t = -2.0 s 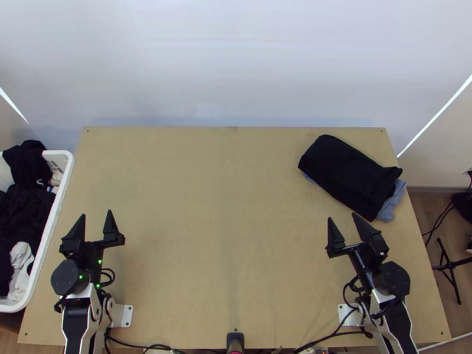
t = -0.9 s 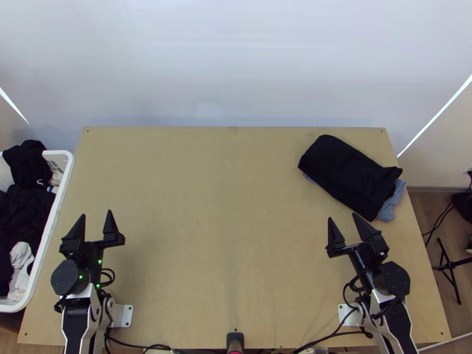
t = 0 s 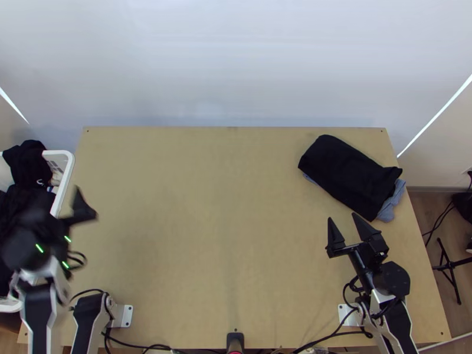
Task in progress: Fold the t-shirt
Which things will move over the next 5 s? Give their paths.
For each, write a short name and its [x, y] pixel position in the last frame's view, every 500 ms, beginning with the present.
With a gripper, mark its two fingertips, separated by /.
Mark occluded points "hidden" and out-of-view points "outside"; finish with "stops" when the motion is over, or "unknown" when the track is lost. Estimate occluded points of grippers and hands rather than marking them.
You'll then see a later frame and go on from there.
black printed t-shirt: [24, 210] [24, 210] [24, 210] [24, 210] [24, 210] [22, 197] [79, 194] [130, 208] [162, 222] [187, 232] [207, 238]
robot's left gripper: [47, 192]/[79, 185] outside outside outside/[10, 210] outside outside [117, 152]/[117, 152] [215, 224]/[215, 224] [263, 263]/[263, 263] [291, 256]/[291, 256] [318, 246]/[318, 246]

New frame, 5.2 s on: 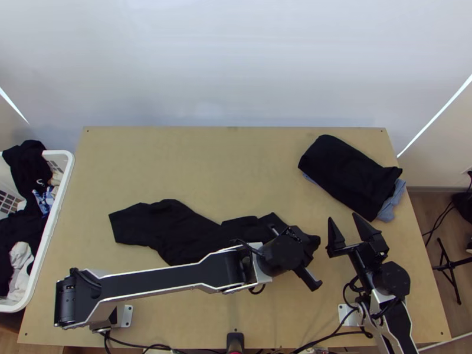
robot's left gripper: [319, 246]/[319, 246] [280, 180]/[308, 200] [154, 127]/[184, 130] [66, 185]/[99, 181] [38, 221]/[72, 211] [47, 221]/[79, 210] [50, 216]/[81, 205] [44, 217]/[74, 204] [45, 216]/[74, 203] stops
robot's right gripper: [327, 218]/[352, 213] [327, 218]/[352, 213] [326, 218]/[352, 213] [325, 218]/[350, 213] [315, 224]/[337, 217] [308, 224]/[331, 213] [243, 225]/[262, 201] [195, 273]/[198, 246] [186, 274]/[187, 254] [189, 263]/[192, 249] [193, 252]/[193, 250]

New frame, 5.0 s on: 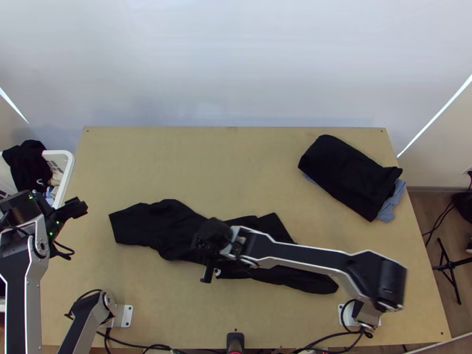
black printed t-shirt: [223, 243] [234, 240] [245, 237] [256, 234] [269, 227] [273, 223] stops
robot's left gripper: [48, 216]/[77, 203] [55, 214]/[83, 201] [57, 214]/[85, 202] [61, 214]/[89, 202] [65, 216]/[93, 204] [65, 216]/[93, 205] [61, 215]/[90, 205] stops
robot's right gripper: [193, 252]/[193, 250] [224, 215]/[224, 215] [252, 195]/[252, 195] [282, 171]/[282, 171] [308, 162]/[308, 161] [313, 148]/[325, 143] [285, 149]/[309, 135] [291, 164]/[318, 158] [262, 191]/[284, 190] [243, 216]/[260, 214] [233, 214]/[249, 211]

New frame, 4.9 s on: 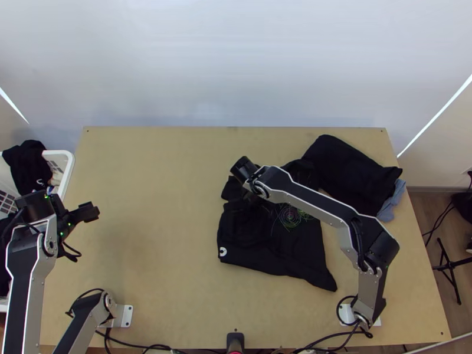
black printed t-shirt: [274, 223] [274, 223] [274, 215] [284, 198] [258, 166] [220, 229] [247, 251] [252, 255] stops
robot's right gripper: [234, 214]/[250, 211] [237, 214]/[242, 213] [235, 177]/[235, 177] [276, 132]/[276, 132] [251, 85]/[251, 85] [253, 126]/[253, 126] [247, 186]/[247, 186] [253, 199]/[253, 199] [256, 169]/[272, 165] [249, 195]/[270, 194] [237, 228]/[249, 226]

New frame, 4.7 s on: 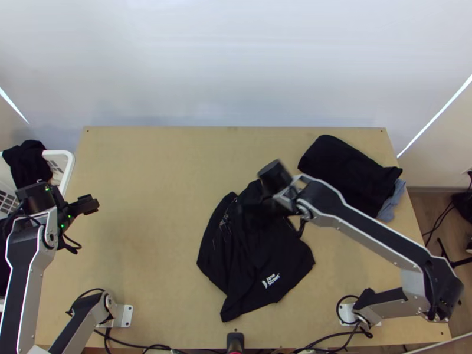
black printed t-shirt: [252, 252] [252, 252] [252, 252] [252, 252] [251, 251] [240, 235] [247, 209] [252, 192] [251, 206] [248, 226] [245, 247]
robot's left gripper: [59, 209]/[88, 200] [57, 209]/[87, 199] [55, 209]/[85, 199] [53, 210]/[83, 200] [53, 210]/[83, 200] [64, 207]/[94, 199] [117, 213]/[144, 217] [157, 217]/[179, 231] [172, 206]/[194, 220] [163, 194]/[187, 203] [159, 190]/[183, 197]
robot's right gripper: [244, 211]/[258, 210] [235, 230]/[247, 227] [232, 231]/[244, 227] [235, 227]/[241, 225] [230, 215]/[230, 215] [224, 133]/[224, 133] [267, 73]/[267, 74] [276, 60]/[276, 60] [263, 52]/[263, 52] [243, 111]/[243, 111] [247, 252]/[247, 252]

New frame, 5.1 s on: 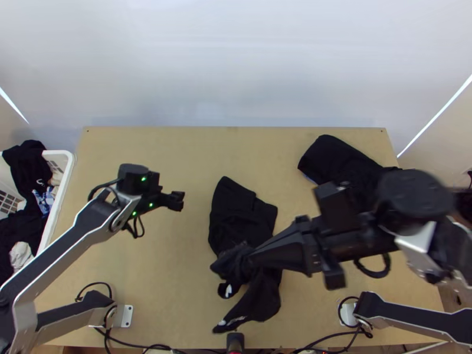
black printed t-shirt: [244, 251] [244, 248] [243, 245] [243, 245] [243, 245] [244, 246] [244, 246] [231, 222] [211, 185] [206, 175] [209, 183]
robot's left gripper: [162, 188]/[186, 195] [185, 175]/[207, 181] [204, 174]/[224, 186] [221, 175]/[239, 191] [235, 181]/[253, 196] [244, 191]/[257, 204] [247, 196]/[247, 197] [231, 156]/[231, 156] [164, 113]/[164, 113] [131, 137]/[131, 137] [120, 172]/[120, 172]
robot's right gripper: [244, 260]/[244, 259] [240, 273]/[240, 273] [237, 265]/[237, 265] [237, 260]/[237, 260] [236, 256]/[236, 256] [236, 253]/[236, 253] [236, 251]/[236, 251] [239, 240]/[239, 240] [252, 162]/[252, 162] [286, 143]/[286, 143] [301, 180]/[301, 180]

